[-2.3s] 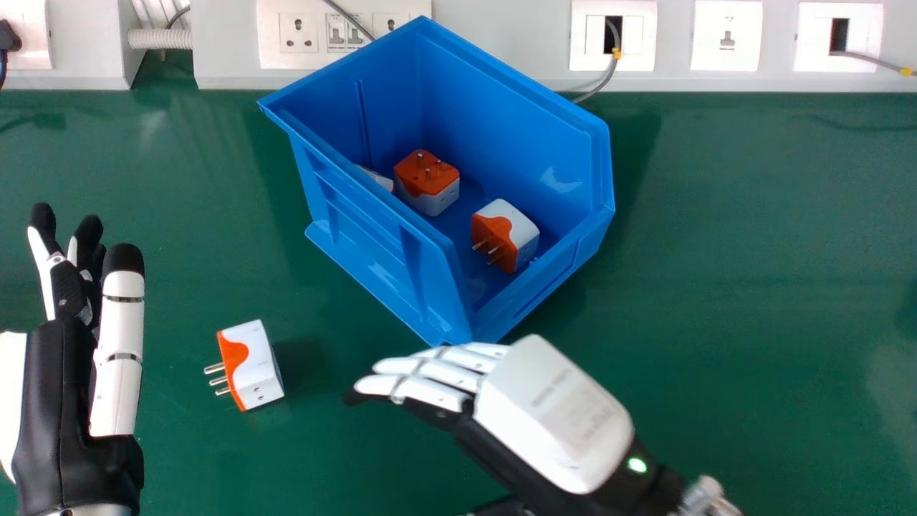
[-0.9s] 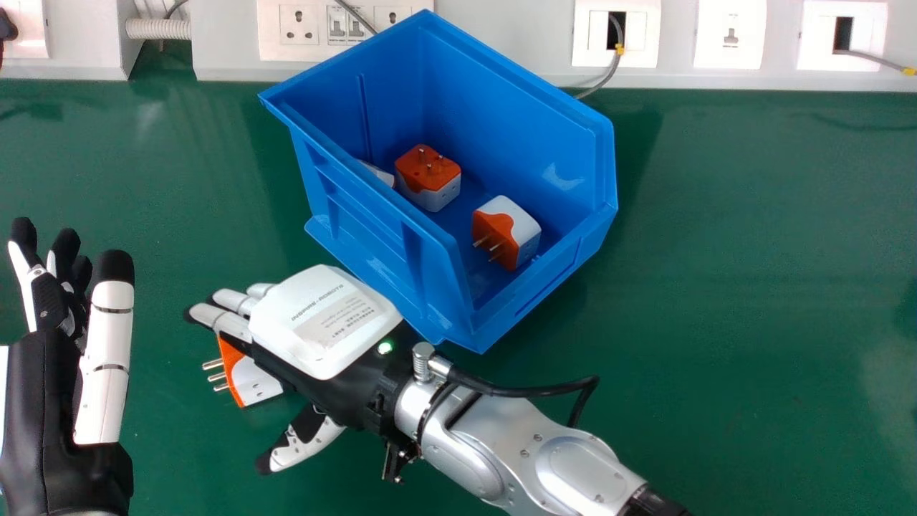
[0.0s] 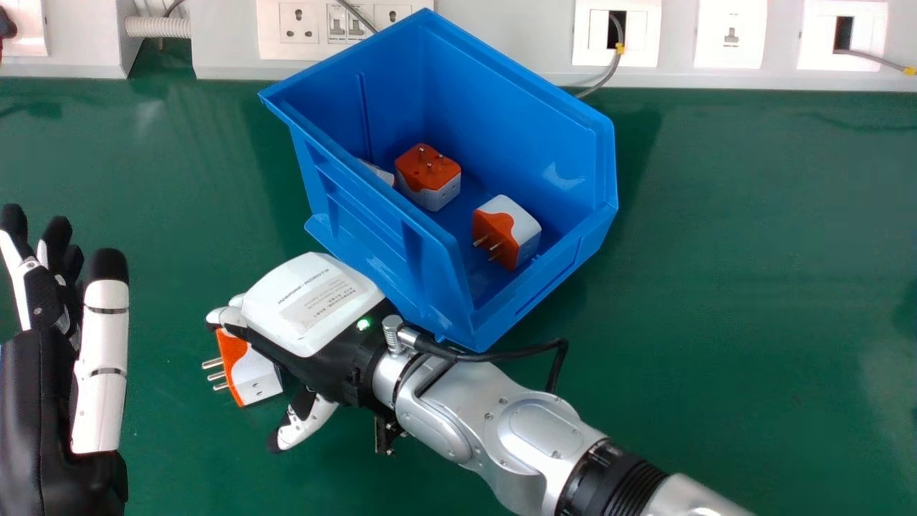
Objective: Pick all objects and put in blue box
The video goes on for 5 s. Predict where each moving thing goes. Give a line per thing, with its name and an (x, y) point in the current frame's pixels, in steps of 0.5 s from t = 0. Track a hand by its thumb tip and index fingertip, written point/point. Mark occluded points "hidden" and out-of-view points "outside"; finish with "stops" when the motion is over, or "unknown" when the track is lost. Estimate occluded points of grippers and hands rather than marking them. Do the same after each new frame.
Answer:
white and orange plug adapter: (248, 363) (246, 361) (246, 361) (246, 361) (247, 362) (246, 366) (244, 372) (242, 377) (243, 382) (251, 395) (289, 407)
left robot hand: (109, 257)/(13, 211) (110, 269)/(17, 222) (97, 277)/(6, 224) (97, 279)/(5, 225) (92, 285)/(2, 233) (87, 289)/(0, 240) (85, 289)/(0, 242) (83, 289)/(0, 247) (76, 296)/(0, 261) (67, 305)/(0, 267) (59, 303)/(0, 265)
right robot hand: (277, 444)/(212, 327) (292, 433)/(226, 327) (278, 432)/(215, 319) (266, 435)/(199, 309) (285, 431)/(220, 311) (300, 430)/(234, 316) (299, 434)/(226, 316) (295, 442)/(211, 323) (293, 461)/(187, 360) (316, 461)/(208, 405) (326, 457)/(250, 414)

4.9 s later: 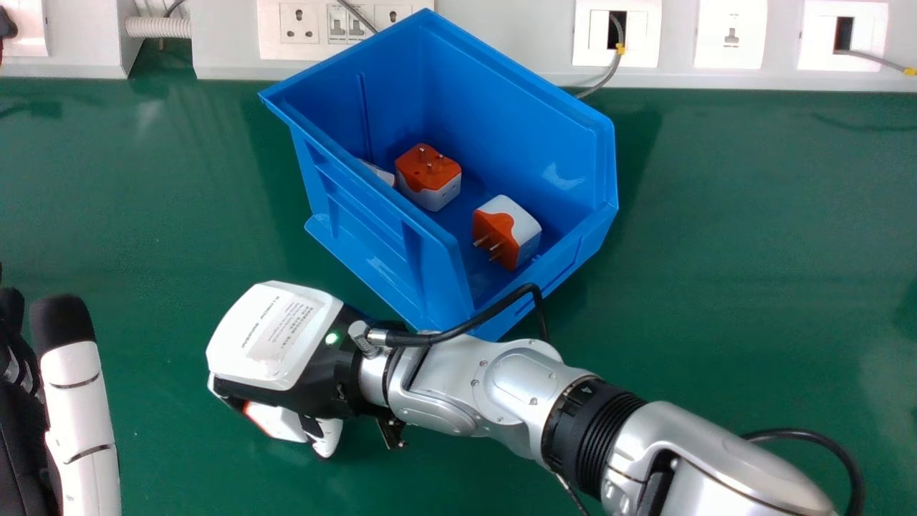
white and orange plug adapter: (282, 403) (317, 421) (292, 426) (208, 425) (242, 410) (369, 373) (497, 364) (576, 298) (506, 232) (450, 193) (426, 171)
blue plastic bin: (444, 182) (444, 182) (444, 182) (444, 182) (444, 182) (444, 182) (444, 182) (444, 182) (444, 182) (433, 170) (430, 168)
left robot hand: (59, 304)/(0, 265) (60, 300)/(0, 264) (53, 298)/(0, 262) (19, 305)/(0, 269) (24, 299)/(0, 264) (26, 286)/(0, 252) (33, 271)/(0, 236) (42, 265)/(0, 232) (49, 265)/(0, 234) (56, 269)/(0, 237) (53, 272)/(0, 241)
right robot hand: (324, 453)/(245, 411) (337, 473)/(271, 423) (314, 476)/(245, 427) (230, 485)/(153, 418) (249, 481)/(182, 392) (359, 444)/(310, 344) (471, 429)/(443, 327) (545, 354)/(526, 259) (477, 285)/(463, 198) (435, 245)/(411, 166) (420, 221)/(393, 146)

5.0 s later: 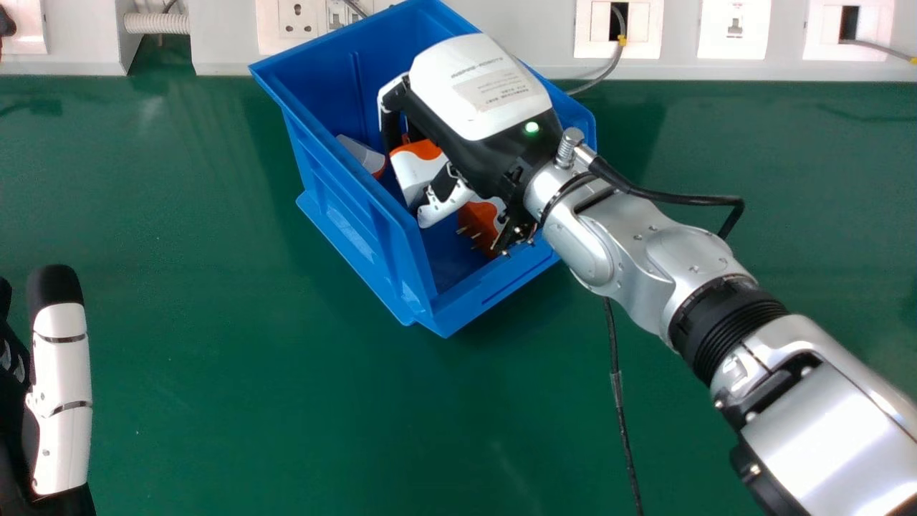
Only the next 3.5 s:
white and orange plug adapter: (426, 171) (431, 182) (384, 204) hidden hidden hidden hidden hidden
left robot hand: (53, 272)/(0, 241) (50, 269)/(0, 238) (56, 262)/(0, 231) (62, 255)/(0, 221) (78, 252)/(0, 208) (102, 250)/(1, 192) (120, 243)/(11, 181) (135, 241)/(23, 178)
right robot hand: (420, 221)/(393, 146) (430, 232)/(400, 162) (426, 226)/(360, 59) (445, 189)/(406, 22) (498, 208)/(517, 27) (598, 269)/(675, 98) (652, 269)/(720, 149) (645, 272)/(711, 156)

